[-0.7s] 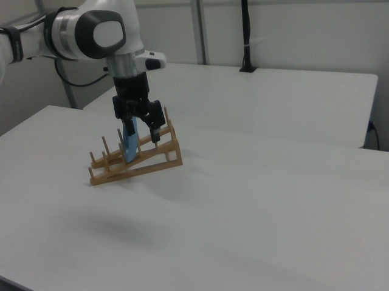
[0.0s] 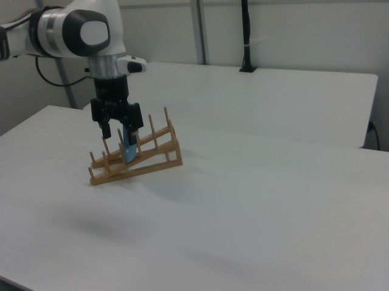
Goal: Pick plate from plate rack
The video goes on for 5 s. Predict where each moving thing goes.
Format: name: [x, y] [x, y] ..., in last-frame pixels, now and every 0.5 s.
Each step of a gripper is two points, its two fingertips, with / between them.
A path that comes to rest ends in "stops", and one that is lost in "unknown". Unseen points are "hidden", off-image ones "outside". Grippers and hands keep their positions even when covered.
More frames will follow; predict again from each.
blue plate: [130, 132] [130, 132] [130, 132] [130, 132] [130, 132] [128, 133] [127, 129] [128, 122] [131, 106] [136, 88] [138, 130]
gripper: [133, 144]/[110, 139] [134, 148]/[111, 141] [144, 135]/[120, 130] [135, 112]/[112, 114] [135, 108]/[118, 115] [132, 118]/[125, 122] [132, 113]/[129, 115] [132, 108]/[131, 109] [131, 81]/[129, 82] [145, 84]/[143, 84] [160, 134]/[158, 133]

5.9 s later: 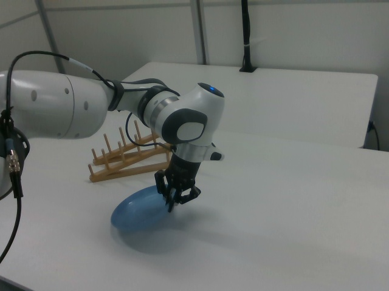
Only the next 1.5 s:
gripper: [170, 211]/[168, 210] [177, 225]/[165, 219] [185, 214]/[159, 201] [149, 151]/[126, 143]

